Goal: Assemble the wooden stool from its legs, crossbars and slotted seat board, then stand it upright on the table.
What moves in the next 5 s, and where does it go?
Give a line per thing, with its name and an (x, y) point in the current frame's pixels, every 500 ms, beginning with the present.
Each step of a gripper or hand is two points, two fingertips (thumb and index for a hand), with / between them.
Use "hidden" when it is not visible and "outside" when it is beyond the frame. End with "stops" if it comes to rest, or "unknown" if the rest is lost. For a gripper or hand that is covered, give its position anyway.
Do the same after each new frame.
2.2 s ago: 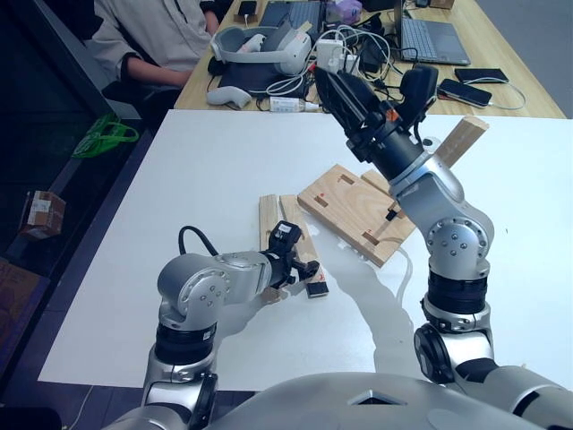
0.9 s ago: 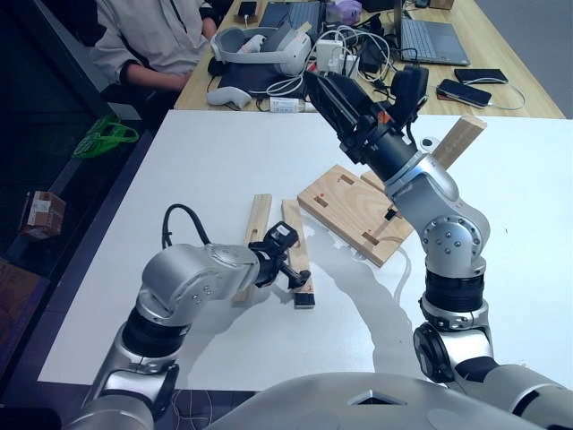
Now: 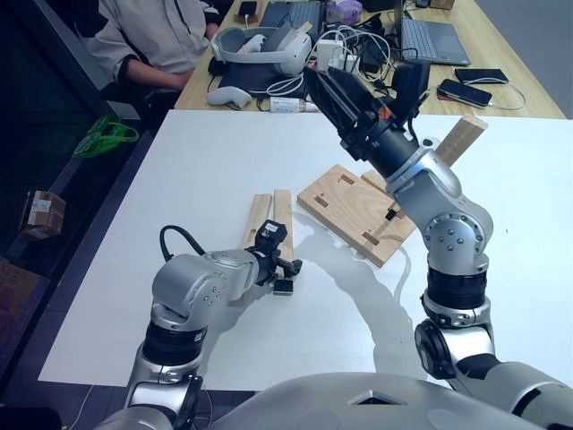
slotted wooden seat board: (358, 213) (379, 219) stops
wooden stool leg: (439, 166) (467, 174) stops
wooden crossbar with black ends: (408, 197) (437, 205) stops
wooden stool leg with black tip: (283, 242) (288, 233) (247, 95) (304, 36) (396, 38) (392, 52) (397, 63) (406, 92) (397, 122) (383, 157) (376, 157)
left gripper: (294, 271)/(273, 274) (283, 260)/(267, 253) (236, 125)/(251, 127) (288, 54)/(319, 56) (365, 67)/(394, 84) (360, 76)/(389, 93) (369, 100)/(400, 133) (382, 79)/(409, 104) (389, 88)/(416, 109) (413, 125)/(421, 138) (401, 125)/(409, 136)
right gripper: (304, 68)/(323, 68) (319, 41)/(340, 43) (369, 22)/(388, 24) (407, 8)/(428, 11) (377, 43)/(396, 42) (386, 35)/(405, 38) (391, 40)/(407, 40) (398, 108)/(417, 97) (390, 156)/(410, 137) (379, 186)/(396, 163) (382, 179)/(394, 153)
hand on the left: outside outside outside outside outside (180, 82)/(176, 90) (145, 47)/(141, 58) (185, 13)/(189, 17) (202, 0)/(209, 0) (206, 0)/(213, 0) (218, 2)/(228, 7)
hand on the right: outside outside outside outside outside outside (197, 13)/(202, 34) outside outside outside (229, 1)/(233, 12)

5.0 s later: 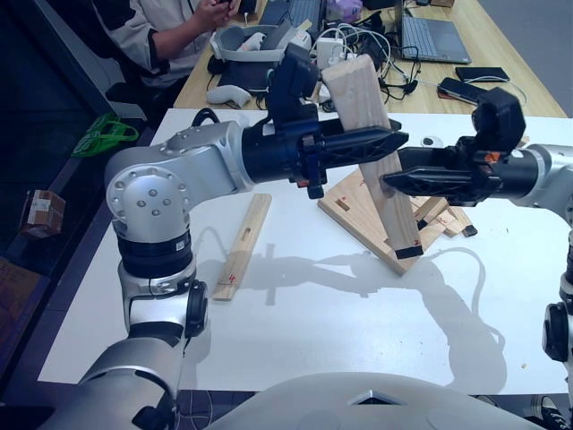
slotted wooden seat board: (381, 219) (381, 219) (381, 219) (381, 219) (381, 219) (381, 219) (381, 219) (376, 204) (367, 179) (365, 174) (366, 174)
wooden stool leg: (470, 176) (470, 176) (470, 176) (470, 176) (470, 176) (470, 176) (470, 176) (455, 169) (429, 157) (424, 155) (423, 156)
wooden crossbar with black ends: (440, 206) (440, 206) (440, 206) (440, 206) (440, 206) (440, 206) (440, 206) (419, 191) (385, 165) (379, 159) (377, 159)
wooden stool leg with black tip: (376, 157) (331, 94) (319, 119) (307, 144) (298, 154) (292, 142) (283, 144) (278, 138) (276, 125) (288, 138) (302, 146)
left gripper: (401, 125)/(409, 136) (342, 56)/(353, 60) (327, 87)/(339, 92) (312, 118)/(325, 125) (299, 131)/(314, 139) (291, 119)/(308, 126) (273, 120)/(292, 124) (263, 113)/(283, 115) (259, 101)/(278, 100) (266, 114)/(283, 113) (282, 123)/(297, 122)
right gripper: (382, 179)/(394, 153) outside outside outside (388, 304)/(390, 275) (354, 291)/(357, 261) (389, 296)/(398, 268) (376, 282)/(388, 258) (331, 255)/(346, 235) (331, 255)/(346, 235) (336, 256)/(351, 235)
hand on the left: (218, 2)/(228, 7) (216, 8)/(227, 15) (219, 9)/(231, 16) (222, 10)/(234, 16) stops

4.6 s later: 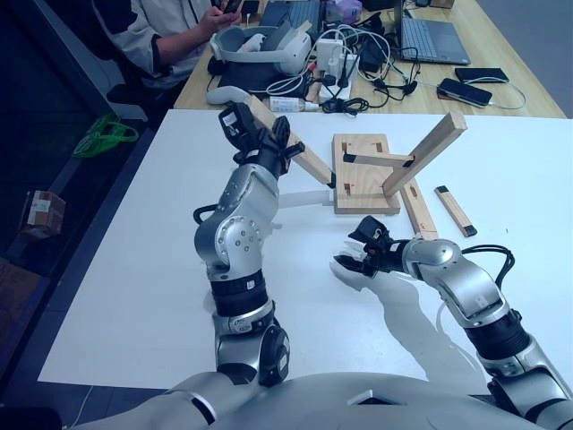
slotted wooden seat board: (365, 174) (366, 174) (366, 174) (377, 178) (391, 183) (410, 194) (415, 193) (410, 193) (406, 193) stops
wooden stool leg: (424, 155) (423, 156) (421, 157) (429, 165) (440, 175) (461, 197) (471, 197) (460, 196) (449, 194) stops
wooden crossbar with black ends: (379, 159) (377, 159) (375, 159) (382, 162) (393, 167) (413, 184) (421, 188) (411, 186) (402, 183) stops
wooden stool leg with black tip: (291, 142) (304, 147) (318, 153) (335, 151) (354, 149) (376, 161) (381, 163) (373, 159) (366, 154) stops
wooden stool leg marked 3: (415, 201) (415, 201) (415, 201) (419, 203) (426, 207) (445, 217) (450, 218) stops
wooden crossbar with black ends: (457, 211) (457, 211) (457, 211) (457, 211) (458, 212) (471, 217) stops
left gripper: (269, 118)/(285, 116) (285, 124)/(300, 123) (301, 130)/(316, 129) (322, 127)/(337, 128) (345, 124)/(361, 127) (372, 137)/(388, 142) (382, 159)/(398, 167) (363, 93)/(382, 98) (343, 27)/(366, 29) outside (355, 0)/(381, 0)
right gripper: (333, 257)/(348, 236) (337, 256)/(352, 234) (340, 255)/(355, 233) (341, 254)/(355, 231) (340, 253)/(354, 229) (340, 253)/(354, 229) (341, 254)/(355, 231) (350, 256)/(365, 233) (359, 258)/(375, 234) (371, 230)/(396, 214) (373, 226)/(400, 211)

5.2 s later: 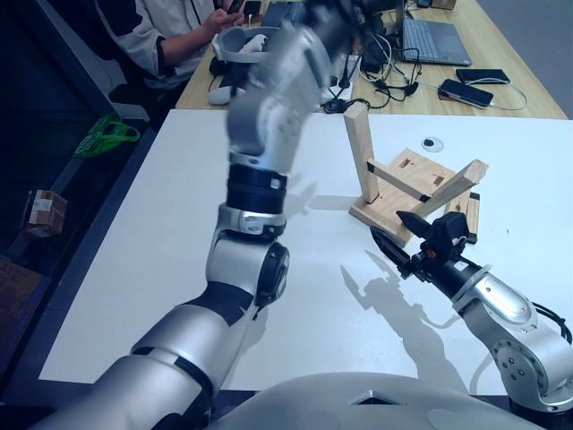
slotted wooden seat board: (404, 193) (410, 192) (412, 192) (407, 191) (393, 188) (371, 184) (360, 181) (360, 182) (365, 189) (370, 196) (363, 209)
wooden stool leg: (445, 193) (476, 189) (480, 189) (475, 187) (458, 180) (433, 172) (419, 165) (420, 165) (404, 177) (383, 191) (347, 198)
wooden crossbar with black ends: (398, 182) (425, 184) (428, 184) (423, 183) (409, 179) (386, 176) (373, 171) (374, 173) (363, 175) (350, 177) (332, 178)
wooden stool leg with black tip: (363, 152) (383, 162) (385, 163) (380, 163) (366, 160) (343, 163) (331, 160) (332, 164) (328, 159) (323, 150) (318, 146)
left gripper: (367, 0)/(396, 0) (382, 68)/(412, 79) (293, 73)/(320, 75) (306, 112)/(332, 115) (321, 110)/(346, 114) (308, 128)/(332, 132) (301, 136)/(321, 141) (247, 165)/(272, 167) (260, 173)/(285, 176) (294, 175)/(316, 180) (279, 145)/(303, 151)
right gripper: (370, 227)/(397, 211) (365, 231)/(390, 216) outside (556, 150)/(564, 142) (498, 163)/(517, 156) (452, 167)/(474, 157) (431, 158)/(454, 150) (494, 158)/(522, 164) (467, 174)/(493, 176) (411, 192)/(434, 187) (376, 209)/(395, 196)

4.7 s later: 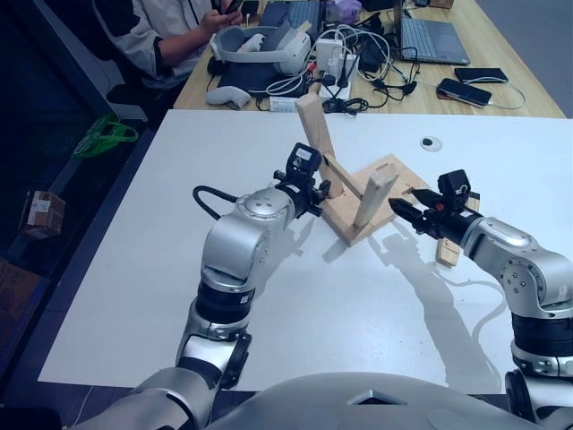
slotted wooden seat board: (372, 199) (356, 216) (341, 232) (343, 235) (343, 235) (347, 231) (352, 227) (355, 223) (358, 222) stops
wooden stool leg: (374, 197) (328, 199) (282, 201) (278, 205) (277, 205) (283, 189) (290, 169) (303, 149) (314, 142) stops
wooden crossbar with black ends: (345, 177) (324, 179) (302, 181) (301, 183) (299, 184) (310, 173) (325, 159) (342, 149) (353, 146) stops
wooden stool leg with black tip: (321, 146) (316, 146) (312, 145) (311, 147) (310, 148) (328, 142) (350, 135) (377, 132) (390, 133) stops
left gripper: (307, 176)/(329, 182) (261, 125)/(286, 130) (215, 75)/(243, 78) (248, 101)/(275, 107) (335, 168)/(353, 189) (339, 190)/(347, 211) (321, 201)/(319, 218) (311, 188)/(306, 203) (279, 190)/(286, 202) (237, 225)/(255, 232) (235, 236)/(256, 242)
right gripper: (389, 200)/(411, 191) (368, 215)/(385, 199) (348, 230)/(359, 207) (390, 270)/(388, 241) (390, 247)/(394, 222) (384, 253)/(388, 228) (376, 266)/(379, 241) (355, 268)/(361, 243) (345, 254)/(356, 231) (399, 241)/(415, 225) (489, 235)/(509, 233)

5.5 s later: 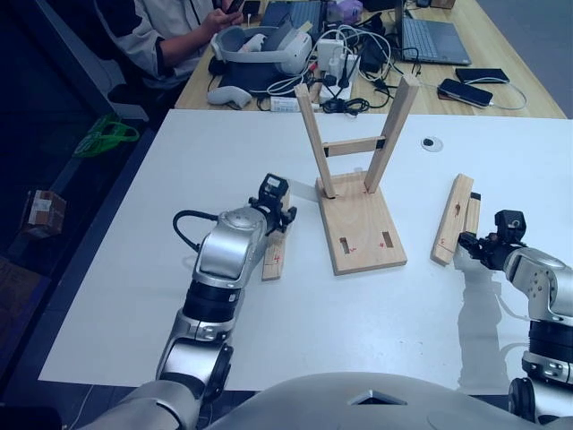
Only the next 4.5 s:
wooden crossbar with black ends: (472, 218) (471, 214) (444, 148) (399, 43) (349, 49) (340, 69) (336, 87) (333, 103) (338, 116) (346, 138)
left gripper: (272, 211)/(293, 213) (248, 117)/(275, 118) (251, 60)/(283, 62) (284, 10)/(322, 10) (352, 27)/(363, 59) (354, 77)/(356, 108) (353, 100)/(351, 124) (356, 110)/(353, 127) (363, 125)/(359, 137) (372, 142)/(366, 153)
right gripper: (461, 240)/(482, 238) (465, 231)/(481, 229) (441, 170)/(459, 162) (397, 72)/(420, 55) (361, 96)/(381, 78) (354, 113)/(373, 95) (349, 126)/(368, 109) (346, 136)/(365, 119) (354, 145)/(372, 127) (364, 163)/(380, 144)

